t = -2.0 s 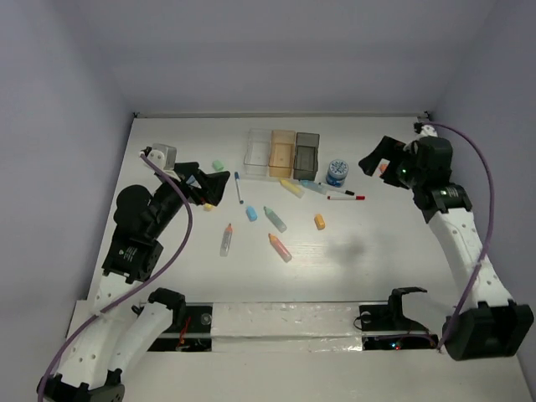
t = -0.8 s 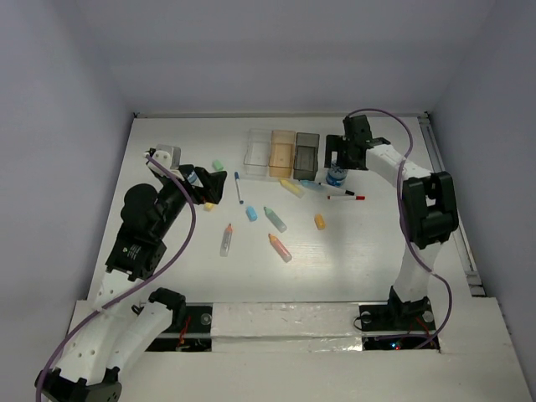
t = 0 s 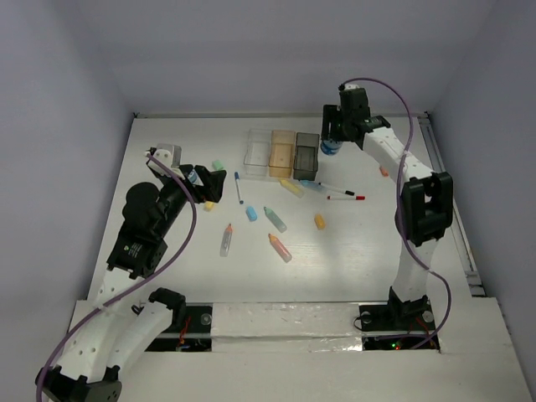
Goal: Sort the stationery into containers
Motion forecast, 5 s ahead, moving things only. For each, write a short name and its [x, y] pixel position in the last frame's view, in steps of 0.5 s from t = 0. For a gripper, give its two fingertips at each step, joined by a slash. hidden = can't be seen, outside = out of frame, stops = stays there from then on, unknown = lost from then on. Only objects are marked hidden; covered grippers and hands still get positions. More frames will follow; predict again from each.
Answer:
blue jar with patterned lid: [332, 142] [307, 133] [307, 140] stops
blue jar with patterned lid: [190, 178] [190, 178] [190, 178] [190, 178] [190, 178] [190, 178] [190, 178] [189, 178] [186, 178] hidden [313, 142]
robot's left gripper: [193, 164]/[225, 170] [190, 164]/[223, 169] [190, 164]/[222, 168] [188, 164]/[221, 166] [188, 169]/[219, 164] [173, 180]/[200, 170] [175, 176]/[200, 169] [176, 172]/[193, 168] [175, 165]/[192, 160] [254, 113]/[274, 112] [303, 132]/[320, 134]
robot's right gripper: [324, 134]/[342, 134] [299, 125]/[317, 124] [300, 129]/[318, 128] [296, 132]/[320, 129] [298, 122]/[323, 123] [314, 172]/[335, 173] [315, 179]/[336, 178] [315, 180]/[336, 178] [317, 180]/[338, 179] [331, 175]/[355, 176] [335, 190]/[360, 192]

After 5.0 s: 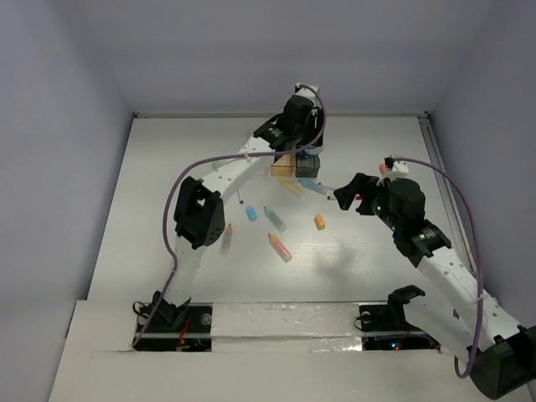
blue jar with patterned lid: [313, 142] [311, 146] [307, 155] [308, 158] [308, 158] [308, 158] [308, 158] [308, 158] [308, 158] hidden hidden
white marker with blue cap: [239, 188] [239, 188] [239, 188] [239, 188] [239, 188] [239, 188] [239, 188] [237, 186] [239, 170] [253, 127] [256, 139]
robot's left gripper: [303, 132]/[320, 134] [301, 137]/[318, 140] [299, 146]/[316, 149] [297, 133]/[324, 139] [269, 89]/[305, 94] [179, 162]/[216, 160] [151, 195]/[185, 187] [153, 192]/[188, 186] [154, 191]/[189, 186] [157, 190]/[192, 185] [158, 189]/[193, 184]
robot's right gripper: [336, 190]/[360, 192] [335, 192]/[359, 194] [333, 193]/[357, 195] [332, 195]/[355, 196] [316, 200]/[338, 200] [255, 195]/[272, 189] [235, 188]/[247, 184] [236, 192]/[236, 191] [233, 172]/[233, 172] [260, 130]/[260, 130] [259, 143]/[260, 143]

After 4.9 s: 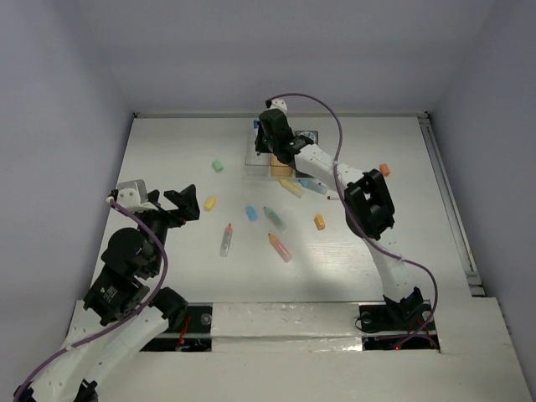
white marker with blue cap: [256, 137] [257, 146] [257, 154] stops
white marker with red cap: [346, 198] [346, 198] [346, 198] [346, 198] [346, 198] [346, 198] [351, 202] [357, 206] [350, 189] [276, 152] [256, 143]
robot's right gripper: [259, 141]/[260, 141] [253, 140]/[268, 141] [343, 160]/[356, 162] [347, 193]/[365, 196] [343, 197]/[362, 205] [347, 193]/[363, 201] [355, 198]/[363, 201] [355, 203]/[360, 204] [359, 190]/[360, 190] [277, 144]/[278, 144] [255, 137]/[256, 137]

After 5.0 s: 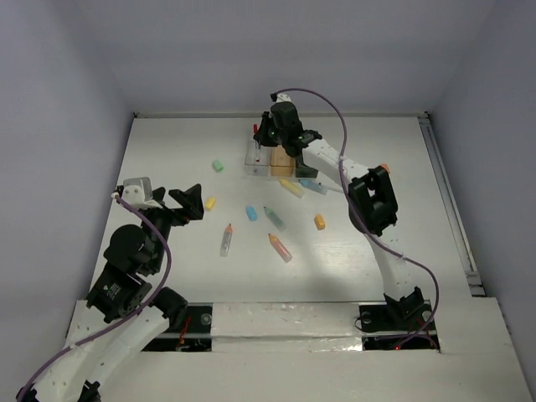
white marker with red cap: [256, 143] [263, 159] stops
white marker with black cap: [337, 188] [337, 188] [337, 188] [337, 188] [338, 186] [342, 192] [304, 157] [261, 148] [259, 151] stops
robot's right gripper: [255, 137]/[256, 137] [254, 137]/[268, 136] [336, 170]/[354, 170] [335, 185]/[353, 180] [336, 189]/[346, 186] [343, 197]/[345, 197] [315, 163]/[317, 163] [260, 149]/[262, 150] [256, 142]/[262, 143] [258, 154]/[267, 153] [267, 214]/[281, 207]

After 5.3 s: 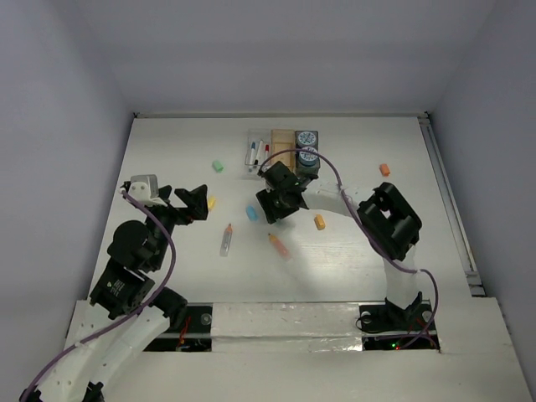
green highlighter: [275, 219] [275, 212] [264, 182] [238, 158] [223, 168] [220, 172] [217, 171] [202, 170] [199, 166] [201, 162] [201, 162]
robot's left gripper: [171, 185]/[205, 184] [179, 184]/[213, 186] [207, 185]/[233, 191] [223, 186]/[236, 189] [222, 182]/[232, 184] [223, 181]/[229, 182] [222, 182]/[225, 182] [202, 179]/[205, 179] [204, 174]/[207, 174] [205, 172]/[209, 172] [208, 172]/[211, 172]
robot's right gripper: [269, 220]/[282, 213] [272, 210]/[278, 208] [258, 163]/[264, 162] [231, 151]/[236, 150] [217, 163]/[222, 161] [214, 166]/[219, 164] [212, 169]/[222, 164] [241, 150]/[245, 148] [216, 144]/[220, 141] [213, 164]/[225, 157] [213, 167]/[226, 160]

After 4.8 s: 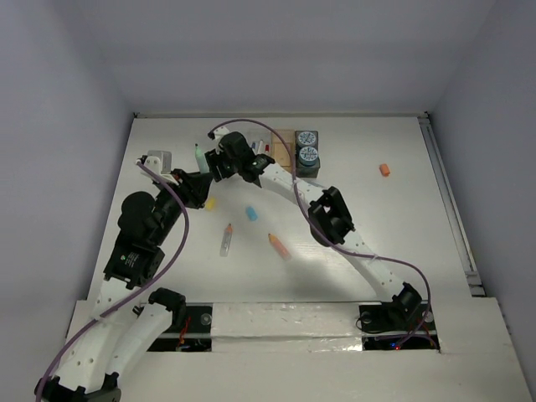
green highlighter: [202, 162] [200, 163] [196, 166] [194, 170] [195, 176] stops
green highlighter cap: [218, 166] [218, 166] [218, 166] hidden hidden [214, 165] [226, 178] hidden [241, 199] hidden hidden
robot's left gripper: [207, 172]/[210, 172] [207, 173]/[211, 173] [205, 175]/[208, 176] [202, 181]/[205, 181] [205, 186]/[208, 186] [206, 188]/[209, 189] [206, 188]/[209, 189] [206, 187]/[210, 187] [202, 186]/[206, 186] stops
robot's right gripper: [212, 171]/[225, 163] [215, 165]/[226, 158] [215, 171]/[229, 164] [215, 172]/[227, 168] [216, 171]/[225, 168] [215, 171]/[221, 169] [229, 182]/[234, 181] [233, 205]/[250, 201] [233, 193]/[250, 185] [234, 202]/[245, 194] [238, 197]/[243, 194]

